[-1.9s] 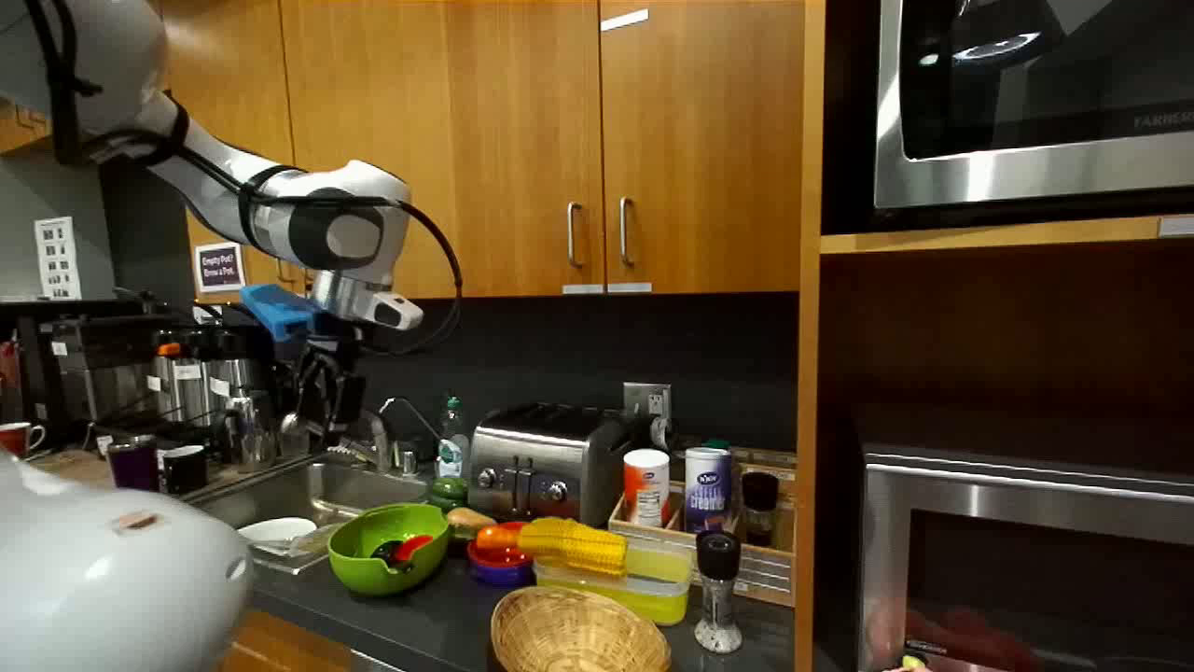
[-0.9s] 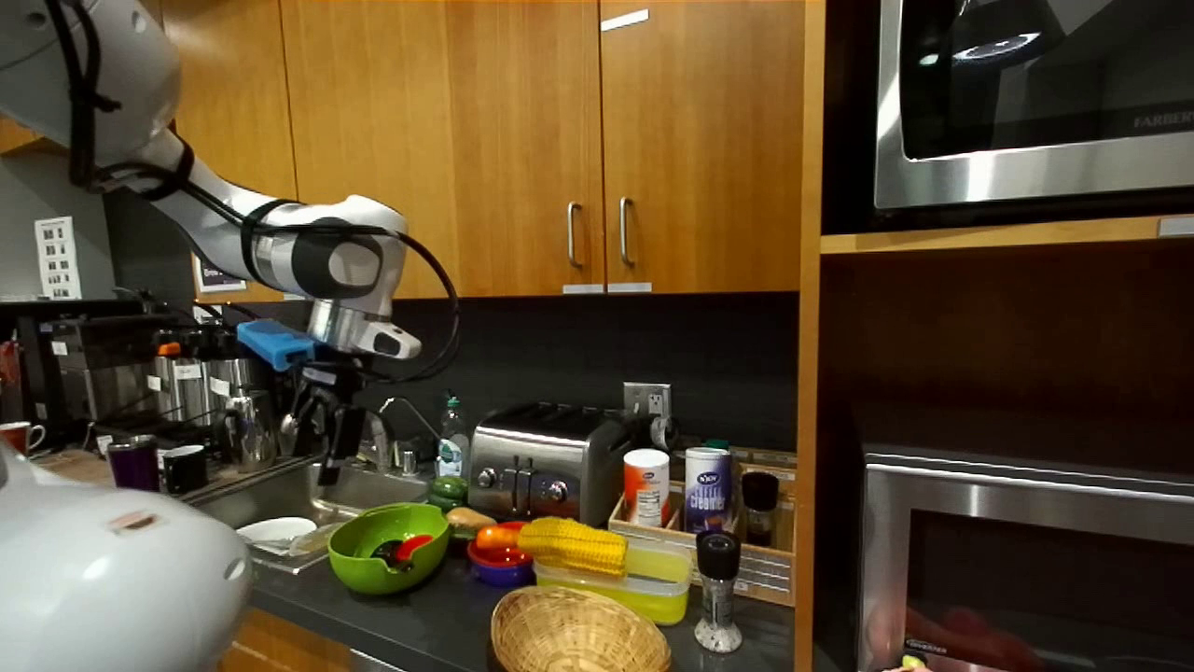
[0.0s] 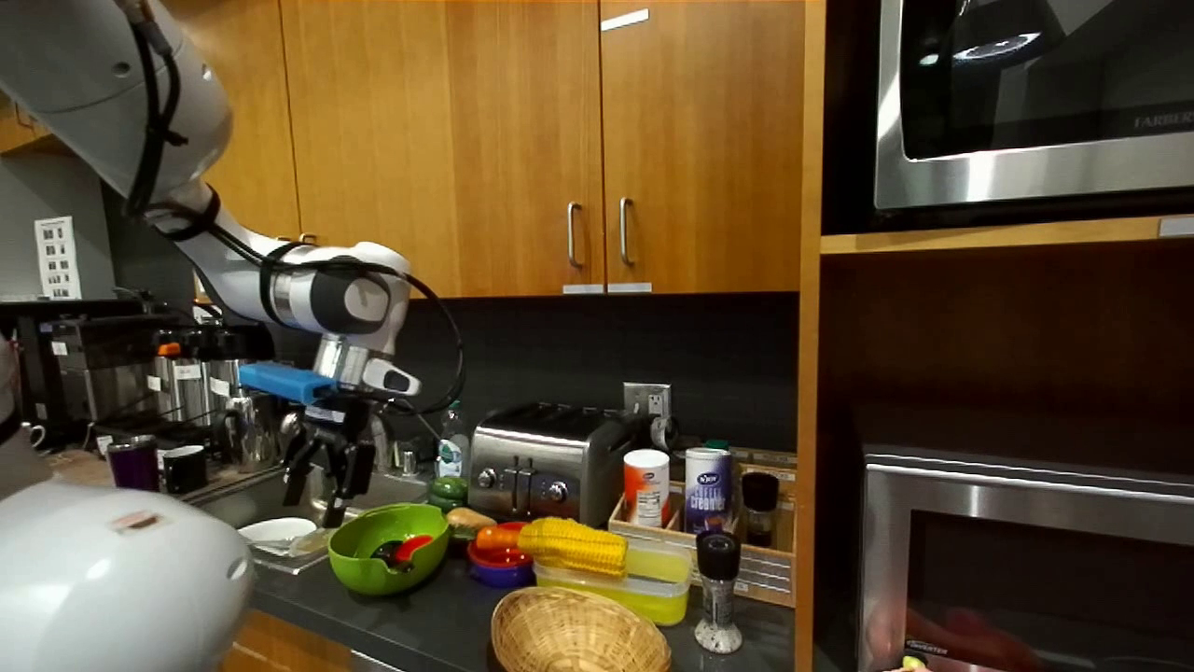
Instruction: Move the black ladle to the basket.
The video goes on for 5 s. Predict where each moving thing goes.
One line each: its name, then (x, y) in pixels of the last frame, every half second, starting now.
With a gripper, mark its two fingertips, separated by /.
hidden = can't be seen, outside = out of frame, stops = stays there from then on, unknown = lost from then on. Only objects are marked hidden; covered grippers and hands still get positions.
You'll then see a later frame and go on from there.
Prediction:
gripper: (334, 525)/(295, 505) (318, 540)/(261, 527) (332, 528)/(266, 531) (381, 454)/(326, 463) (399, 444)/(348, 450) (394, 433)/(342, 437) (430, 451)/(381, 453) (412, 489)/(363, 483) (388, 509)/(338, 497) (426, 515)/(378, 506) (440, 516)/(393, 509)

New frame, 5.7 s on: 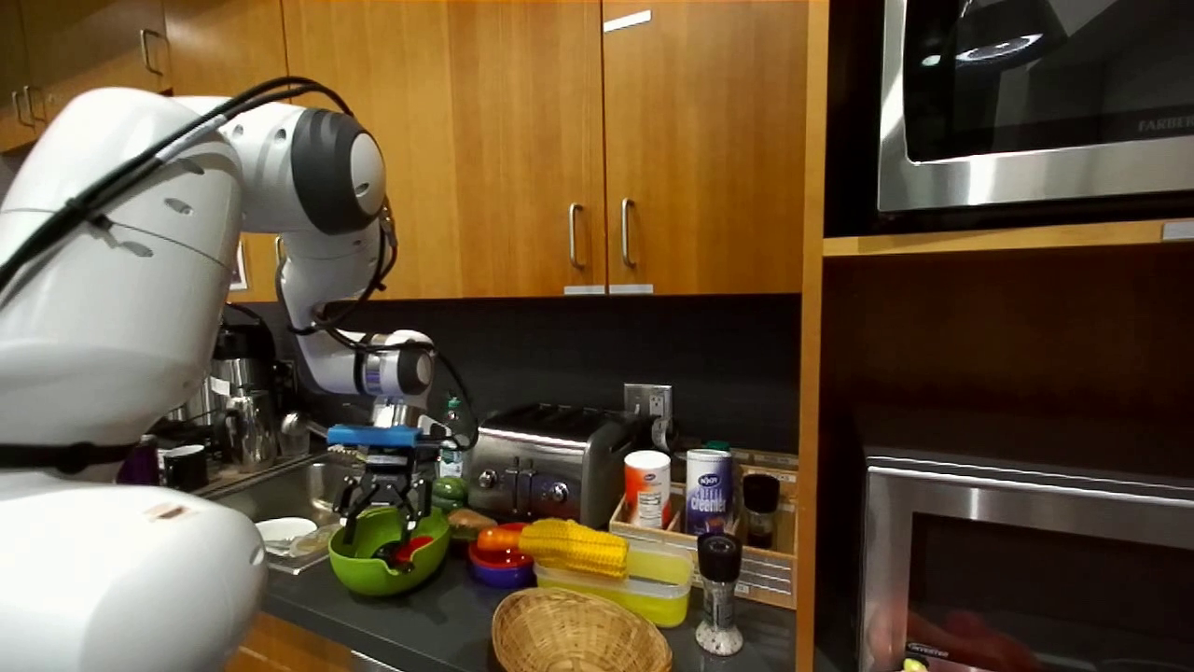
black ladle: (386, 554) (386, 554) (386, 554) (386, 554) (386, 556) (385, 550) (389, 522) (395, 485) (402, 447) (420, 426) (468, 422)
gripper: (405, 543)/(353, 540) (407, 546)/(356, 543) (403, 549)/(372, 548) (414, 557)/(363, 553) (407, 560)/(378, 558) (401, 552)/(394, 551) (401, 521)/(398, 521) (418, 457)/(415, 457) (436, 422)/(433, 421) (426, 430)/(423, 428) (474, 418)/(472, 416)

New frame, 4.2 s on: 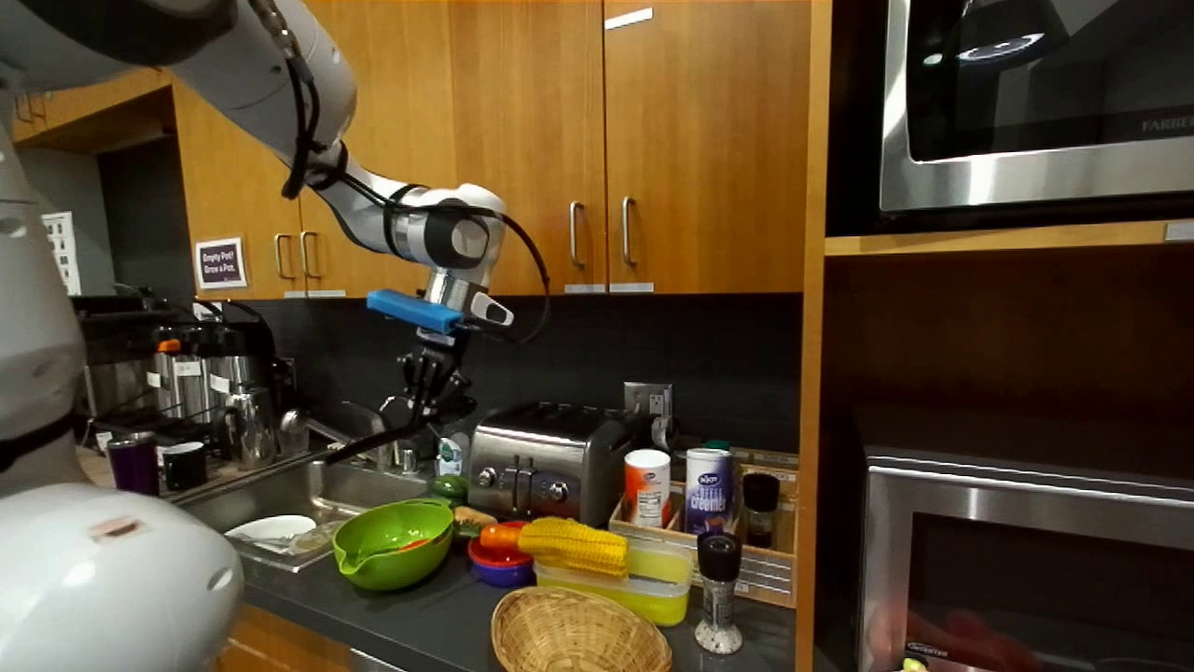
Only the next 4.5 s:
black ladle: (405, 431) (433, 424) (489, 426) (531, 453) (572, 478) (612, 514) (651, 592) (670, 638) (673, 655) (668, 655)
gripper: (421, 428)/(418, 427) (445, 422)/(442, 420) (504, 427)/(501, 424) (546, 451)/(543, 448) (593, 478)/(591, 474) (612, 504)/(609, 500) (613, 522)/(596, 496) (579, 482)/(538, 443) (425, 445)/(370, 415) (418, 459)/(357, 441)

